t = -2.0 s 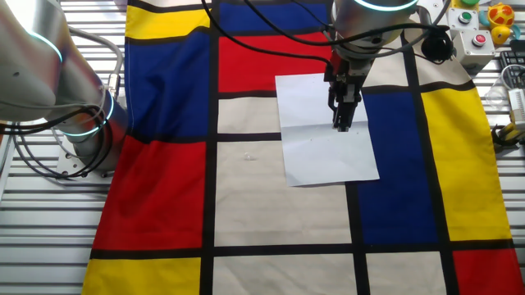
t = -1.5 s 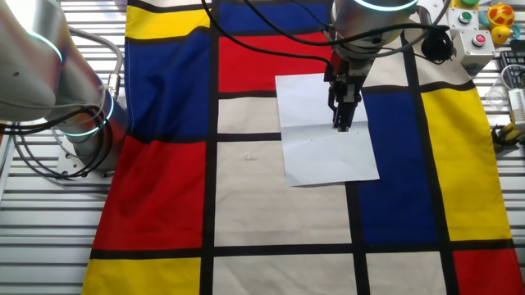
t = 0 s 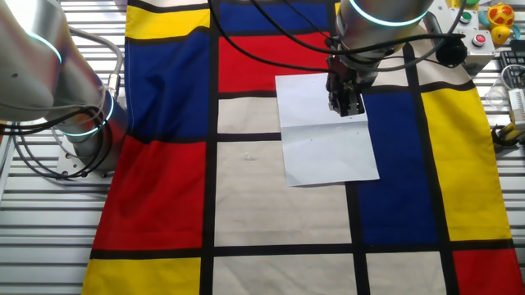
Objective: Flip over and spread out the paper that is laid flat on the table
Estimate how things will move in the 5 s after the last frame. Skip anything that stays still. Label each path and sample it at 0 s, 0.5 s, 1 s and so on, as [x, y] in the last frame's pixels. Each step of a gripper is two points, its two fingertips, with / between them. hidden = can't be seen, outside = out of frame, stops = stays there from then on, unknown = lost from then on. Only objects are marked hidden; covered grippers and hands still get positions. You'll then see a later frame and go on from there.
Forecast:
gripper: [334, 104]/[335, 108] [334, 104]/[335, 108] [334, 104]/[335, 108] [334, 104]/[335, 108] [334, 104]/[335, 108] [335, 106]/[335, 106] [333, 106]/[333, 106] [354, 91]/[354, 91] [370, 85]/[370, 85] stops

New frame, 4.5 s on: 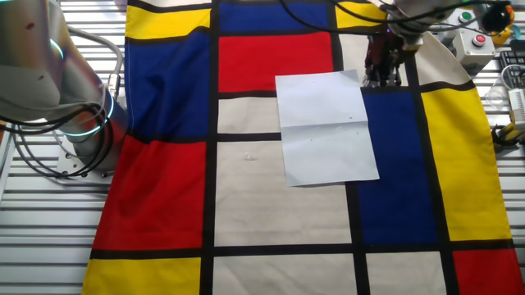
gripper: [367, 84]/[367, 84] [368, 83]/[368, 83] [368, 83]/[368, 83] [370, 69]/[370, 69] [365, 58]/[366, 65] [358, 64]/[359, 71] [354, 68]/[354, 75] [352, 70]/[352, 76] [351, 71]/[351, 75] [351, 74]/[351, 74] [355, 67]/[355, 67]

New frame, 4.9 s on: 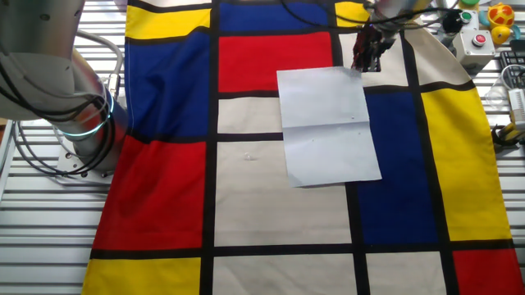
white sheet of paper: [327, 128] [331, 113] [333, 95] [328, 81] [326, 74] [331, 60] [331, 54] [329, 54] [332, 61] [339, 70] [344, 77]
gripper: [354, 70]/[354, 70] [357, 56]/[357, 56] [358, 33]/[358, 33] [352, 14]/[352, 14] [355, 8]/[355, 8] outside outside outside [390, 21]/[390, 21] [397, 55]/[397, 55] [409, 71]/[409, 71]

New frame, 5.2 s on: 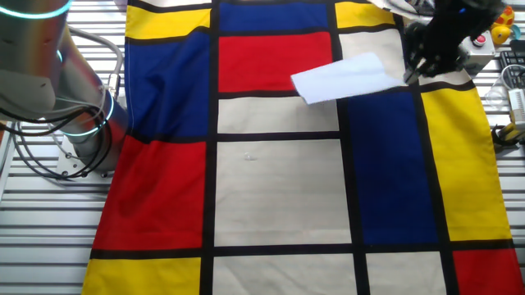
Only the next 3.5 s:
white sheet of paper: [345, 79] [350, 107] [357, 117] [365, 127] [368, 136] [369, 145] stops
gripper: [407, 81]/[407, 81] [409, 93]/[409, 93] [406, 97]/[406, 97] [407, 97]/[408, 98] [401, 94]/[414, 101] [399, 89]/[411, 98] [384, 58]/[384, 58] [358, 23]/[358, 23]

